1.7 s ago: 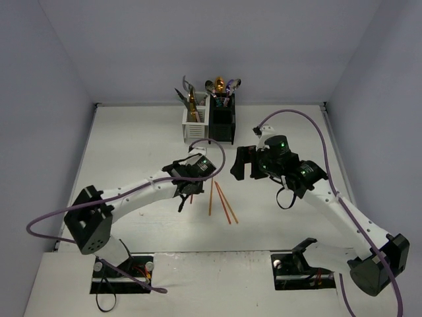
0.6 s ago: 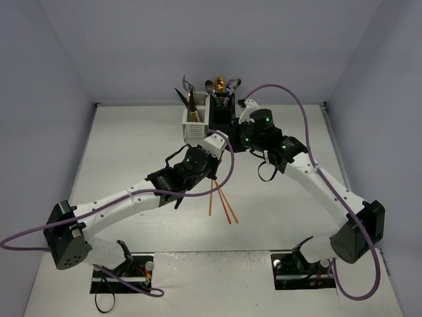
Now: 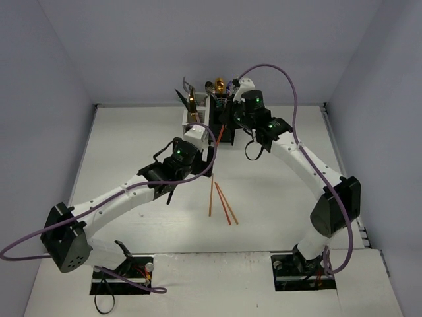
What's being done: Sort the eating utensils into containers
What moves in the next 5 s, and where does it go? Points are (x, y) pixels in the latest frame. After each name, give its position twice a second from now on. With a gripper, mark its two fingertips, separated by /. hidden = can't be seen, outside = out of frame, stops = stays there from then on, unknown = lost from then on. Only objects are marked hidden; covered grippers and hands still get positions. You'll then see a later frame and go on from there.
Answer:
red-orange chopstick: (225, 121) (226, 96) (225, 104) (228, 119) stops
light orange chopstick: (211, 194) (211, 194) (211, 194) (211, 194) (210, 194) (208, 193) (208, 190) (205, 168) (214, 156) (217, 152) (220, 120)
robot's left gripper: (192, 155)/(212, 161) (177, 172)/(198, 176) (177, 180)/(198, 182) (187, 185)/(207, 187) (197, 194)/(215, 196) (205, 199)/(214, 200) (208, 200)/(208, 200) (204, 176)/(204, 176) (214, 166)/(214, 166) (215, 164)/(216, 164) (181, 165)/(201, 167)
robot's right gripper: (221, 116)/(221, 116) (223, 88)/(223, 88) (220, 101)/(221, 101) (227, 105)/(244, 104) (269, 113)/(295, 114) (270, 141)/(295, 141) (257, 150)/(280, 149) (233, 151)/(251, 151) (211, 145)/(224, 144) (214, 142)/(214, 142) (217, 108)/(217, 108)

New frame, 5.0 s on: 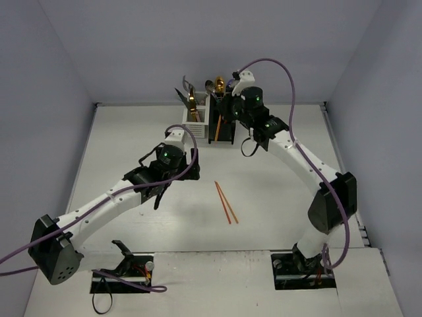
light orange chopstick: (220, 118) (226, 96) (225, 103) (228, 116) stops
light orange chopstick: (227, 202) (227, 202) (227, 202) (227, 202) (227, 202) (227, 202) (227, 202) (228, 202) (232, 182) (233, 106) (228, 89)
robot's left gripper: (178, 167)/(199, 168) (162, 184)/(183, 184) (160, 185)/(181, 185) (158, 184)/(178, 184) (152, 178)/(173, 179) (140, 177)/(162, 180) (137, 177)/(159, 180) stops
robot's right gripper: (218, 105)/(218, 105) (224, 88)/(224, 88) (218, 91)/(224, 91) (228, 101)/(245, 99) (231, 164)/(247, 157) (224, 196)/(233, 191) (226, 201)/(229, 199) (227, 200)/(228, 200) (232, 186)/(232, 186) (232, 99)/(232, 99) (227, 86)/(227, 86)

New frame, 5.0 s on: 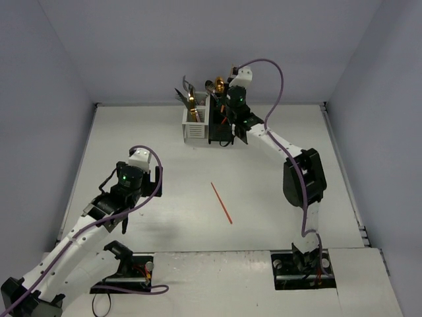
light orange chopstick: (228, 89) hidden hidden (226, 114) (226, 114) (226, 114) (226, 114) (226, 114) (226, 114) (226, 114) hidden
red-orange chopstick: (222, 203) (222, 203) (222, 203) (222, 203) (222, 203) (222, 203) (220, 202) (219, 158) (233, 83) (226, 88) hidden
robot's right gripper: (227, 86)/(227, 86) (223, 98)/(225, 98) (225, 111)/(236, 111) (221, 156)/(239, 150) (215, 202)/(228, 194) (220, 205)/(225, 202) (219, 203)/(219, 203) (208, 158)/(208, 158) (232, 86)/(232, 86) (224, 92)/(224, 92) (216, 105)/(228, 107)

